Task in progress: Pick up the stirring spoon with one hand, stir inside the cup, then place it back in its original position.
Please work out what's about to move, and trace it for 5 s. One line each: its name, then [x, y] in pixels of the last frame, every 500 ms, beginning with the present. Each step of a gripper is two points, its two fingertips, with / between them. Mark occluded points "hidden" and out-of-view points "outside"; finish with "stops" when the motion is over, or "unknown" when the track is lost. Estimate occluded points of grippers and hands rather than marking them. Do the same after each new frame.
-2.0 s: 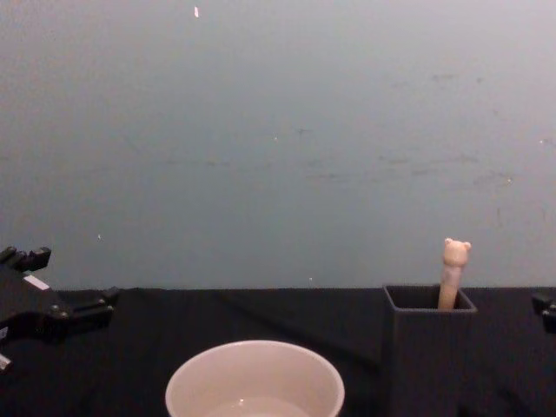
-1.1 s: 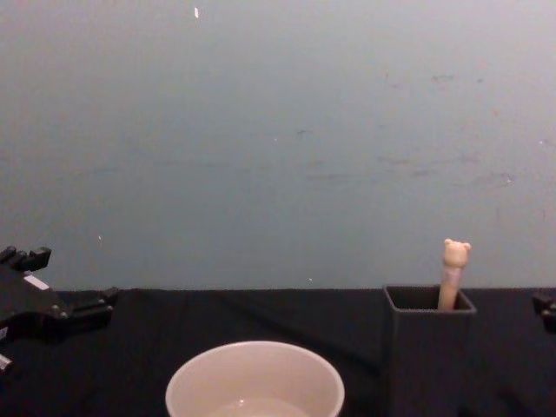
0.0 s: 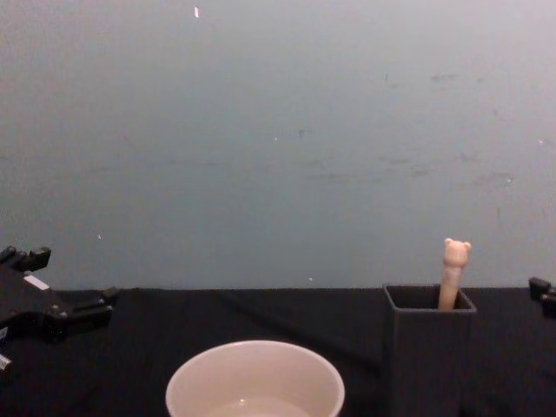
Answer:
spoon with bear-shaped handle: [440, 334] [440, 334] [440, 334] [440, 334] [440, 334] [441, 334] [442, 334] [443, 334] [442, 333] [434, 285] [394, 261]
robot's right gripper: [540, 288]/outside [509, 278]/outside [449, 261]/[506, 238] [428, 267]/[483, 249] [426, 270]/[480, 253] [427, 269]/[478, 253] [439, 264]/[466, 256] [449, 263]/[461, 259] [448, 260]/[460, 257] [447, 209]/[459, 207] [464, 125]/[477, 125]

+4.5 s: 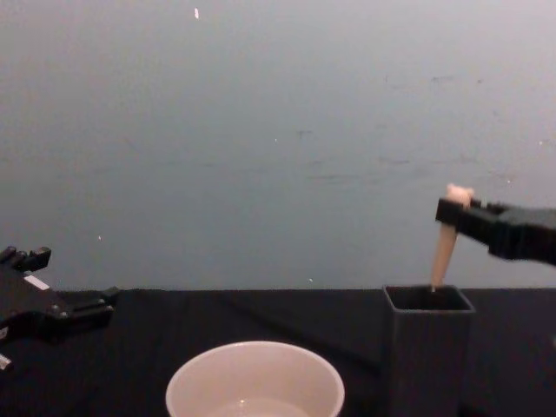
spoon with bear-shaped handle: [434, 285] [394, 261] [354, 237] [309, 256] [271, 331] [250, 354] [267, 340] [273, 344] [245, 353] [257, 328] [285, 332]
robot's right gripper: [447, 209]/[459, 207] [464, 125]/[477, 125] [400, 104]/[413, 104] [320, 179]/[332, 176] [274, 256]/[286, 249] [232, 287]/[245, 278] [262, 259]/[274, 252] [278, 271]/[291, 263] [230, 275]/[243, 267] [251, 251]/[264, 245] [282, 255]/[295, 249]

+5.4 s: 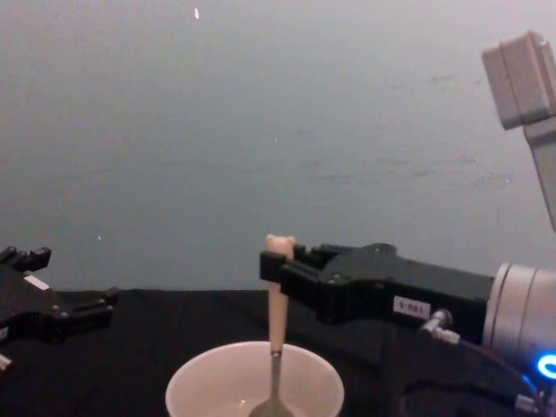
spoon with bear-shaped handle: [276, 345] [235, 361] [265, 340] [280, 343] [285, 350] [290, 338] [294, 326] [330, 291] [387, 240] [443, 189] [439, 242]
robot's right gripper: [271, 263]/[285, 256] [228, 282]/[242, 276] [249, 270]/[263, 265] [284, 261]/[297, 255] [256, 283]/[269, 276] [240, 267]/[254, 261] [279, 260]/[292, 254] [329, 197]/[343, 196] [419, 113]/[432, 115] [461, 109]/[475, 111] [458, 160]/[473, 161]

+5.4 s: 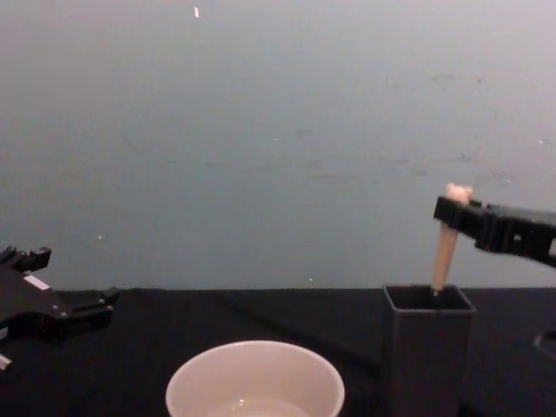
spoon with bear-shaped handle: [435, 285] [434, 309] [434, 322] [437, 327] [440, 334] stops
robot's right gripper: [446, 208]/[460, 208] [440, 249]/[454, 248] [440, 250]/[454, 249] [430, 248]/[460, 246] [416, 249]/[474, 246] [432, 184]/[500, 175] [531, 226]/outside [529, 309]/outside [529, 306]/outside stops

